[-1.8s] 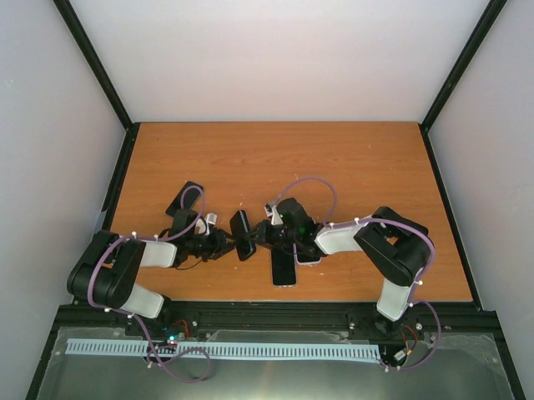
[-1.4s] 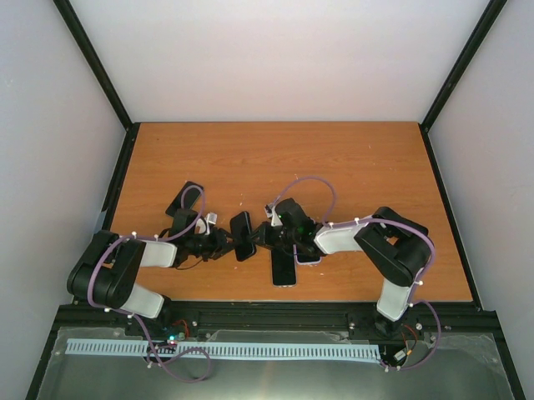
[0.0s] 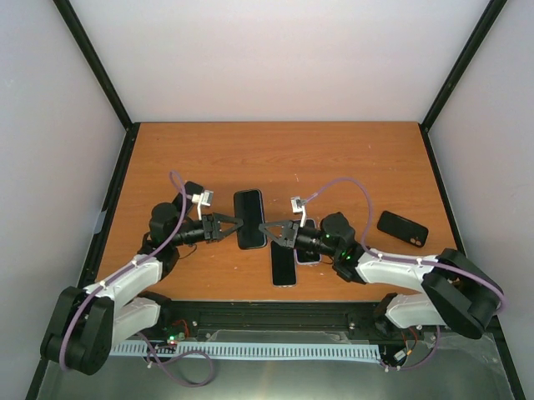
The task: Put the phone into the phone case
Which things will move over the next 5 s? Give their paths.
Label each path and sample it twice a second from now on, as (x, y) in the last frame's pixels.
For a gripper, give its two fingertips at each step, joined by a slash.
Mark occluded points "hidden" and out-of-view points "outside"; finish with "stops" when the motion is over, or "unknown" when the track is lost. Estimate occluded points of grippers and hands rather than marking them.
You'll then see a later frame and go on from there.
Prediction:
black cased phone: (250, 219) (252, 226) (253, 232) (254, 233) (255, 224) (255, 212) (257, 213) (260, 219) (264, 213) (267, 211) (269, 211)
robot's left gripper: (242, 224)/(243, 223) (244, 227)/(244, 227) (245, 231)/(245, 231) (245, 232)/(245, 232) (246, 226)/(246, 226) (246, 211)/(246, 211) (246, 214)/(247, 214) (242, 217)/(248, 212) (222, 215)/(240, 205) (219, 221)/(238, 211) (220, 223)/(239, 213)
robot's right gripper: (260, 227)/(260, 227) (260, 227)/(265, 228) (261, 208)/(268, 208) (266, 207)/(267, 207) (264, 215)/(272, 217) (263, 230)/(267, 233) (265, 234)/(266, 234) (269, 238)/(269, 238) (269, 227)/(270, 228) (273, 226)/(274, 227) (276, 220)/(286, 226)

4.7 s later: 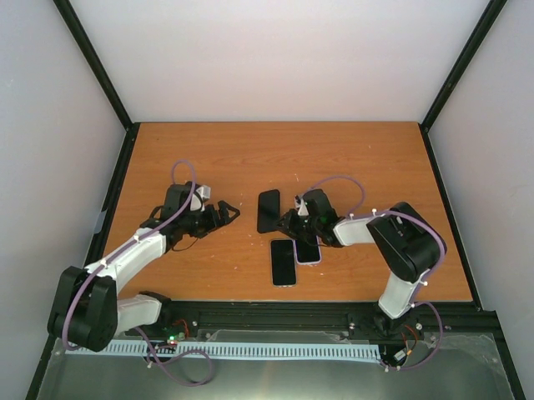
black phone case with camera cutout: hidden hidden hidden (403, 228) (402, 228) (384, 223) (337, 215) (292, 232) (250, 248) (251, 258) (252, 263)
robot's left gripper: (220, 223)/(239, 213) (221, 217)/(240, 207) (221, 213)/(240, 204) (220, 215)/(239, 206) (219, 215)/(238, 206) (204, 205)/(223, 192) (176, 192)/(198, 175) (155, 198)/(173, 177) (159, 199)/(176, 179) (160, 195)/(178, 177) (164, 192)/(181, 174)
robot's right gripper: (273, 225)/(276, 227) (285, 212)/(297, 219) (352, 197)/(367, 205) (377, 211)/(388, 218) (377, 216)/(383, 219) (368, 217)/(368, 217) (313, 208)/(313, 208) (262, 237)/(262, 237) (245, 271)/(245, 271) (249, 283)/(249, 282) (251, 285)/(250, 272)

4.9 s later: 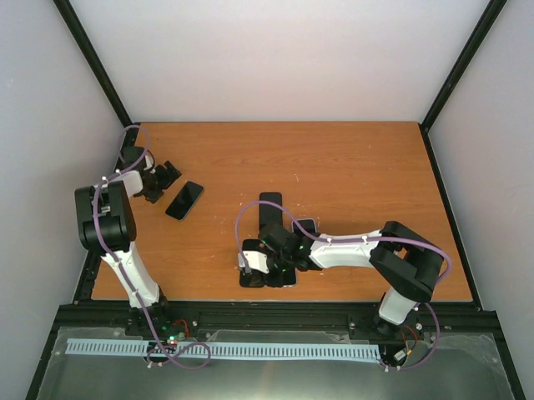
dark phone with teal edges: (184, 200) (189, 202) (194, 202) (198, 203) (201, 203) (203, 206) (215, 227) (246, 247) (254, 259) stops
robot's left gripper: (163, 192)/(181, 174) (177, 202)/(194, 187) (190, 209)/(209, 197) (188, 208)/(213, 198) (187, 206)/(211, 199) (193, 207)/(213, 202) (207, 227)/(226, 221) (240, 246)/(257, 240) (249, 258)/(266, 252) (246, 259)/(264, 253) (244, 257)/(267, 249)
robot's right gripper: (251, 284)/(250, 276) (269, 226)/(284, 209) (284, 212)/(305, 204) (287, 213)/(309, 208) (290, 210)/(311, 207) (283, 217)/(300, 218) (282, 220)/(299, 221) (289, 223)/(306, 225) (294, 225)/(311, 227) stops

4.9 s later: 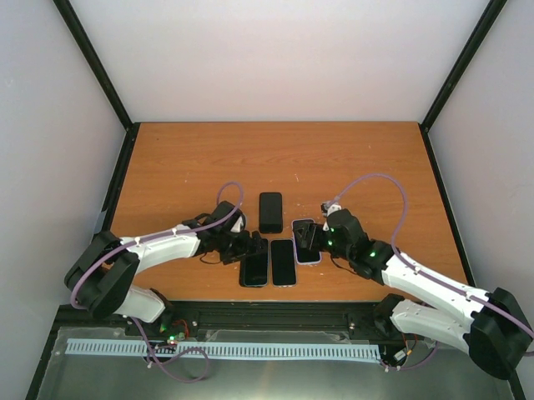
robot's left gripper: (244, 257)/(267, 250) (240, 246)/(259, 239) (233, 262)/(247, 255) (239, 266)/(249, 261) (240, 268)/(249, 264) (242, 270)/(249, 265) (237, 266)/(245, 261) stops
robot's right gripper: (295, 228)/(311, 230) (285, 238)/(295, 240) (269, 264)/(274, 265) (264, 265)/(267, 265) (262, 263)/(264, 264) (261, 263)/(266, 264) (254, 262)/(266, 263) (252, 258)/(263, 261) (247, 250)/(256, 254) (245, 257)/(251, 260) (248, 259)/(252, 261)

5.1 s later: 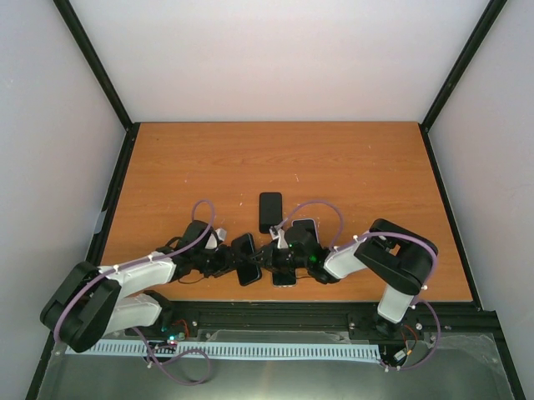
black phone case with camera cutout: (246, 259) (247, 261) (247, 259) (250, 247) (254, 235) (255, 227) (256, 226) (258, 235) (260, 247) (263, 248) (262, 237)
dark phone with teal edges: (246, 259) (247, 261) (247, 259) (250, 247) (254, 235) (255, 227) (256, 226) (258, 235) (260, 247) (263, 248) (262, 237)
robot's left gripper: (237, 267)/(244, 262) (236, 266)/(245, 261) (234, 265)/(245, 259) (240, 246)/(249, 240) (245, 236)/(246, 235) (246, 233)/(246, 233) (245, 231)/(245, 230) (246, 237)/(247, 237) (249, 252)/(249, 253) (253, 246)/(254, 247) (250, 239)/(251, 240)
robot's right gripper: (247, 259)/(252, 261) (249, 260)/(253, 263) (253, 259)/(254, 259) (262, 235)/(262, 235) (264, 233)/(264, 233) (264, 244)/(267, 246) (263, 250)/(264, 250) (269, 241)/(273, 243) (271, 234)/(277, 233) (283, 230)/(284, 230) (272, 233)/(279, 234)

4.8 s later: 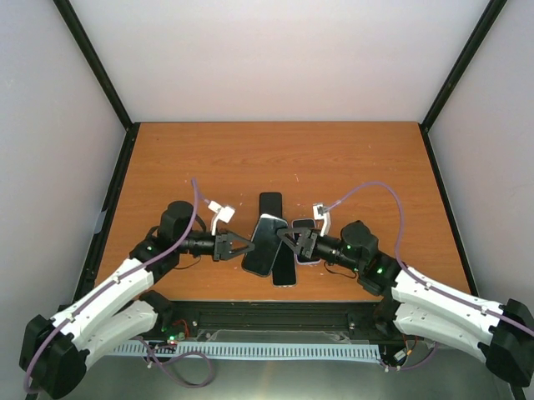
black phone case with camera cutout: (264, 245) (258, 223) (258, 219) (259, 220) (260, 222) (264, 232) (266, 237) (267, 234) (262, 223) (263, 219) (252, 219)
dark phone with teal edges: (264, 245) (258, 223) (258, 219) (259, 220) (260, 222) (264, 232) (266, 237) (267, 234) (262, 223) (263, 219) (252, 219)
robot's left gripper: (253, 245)/(253, 245) (248, 227)/(248, 228) (246, 224)/(247, 224) (245, 234)/(250, 233) (248, 233)/(249, 232) (250, 240)/(251, 240) (252, 247)/(252, 248) (253, 242)/(254, 243) (251, 233)/(251, 233) (250, 227)/(250, 227) (243, 230)/(244, 229)
robot's right gripper: (279, 231)/(283, 231) (262, 243)/(267, 245) (264, 245)/(265, 245) (264, 244)/(264, 244) (264, 246)/(265, 246) (269, 232)/(277, 233) (278, 217)/(284, 218) (282, 214)/(284, 214) (270, 233)/(279, 237) (270, 239)/(270, 239) (270, 235)/(279, 240)

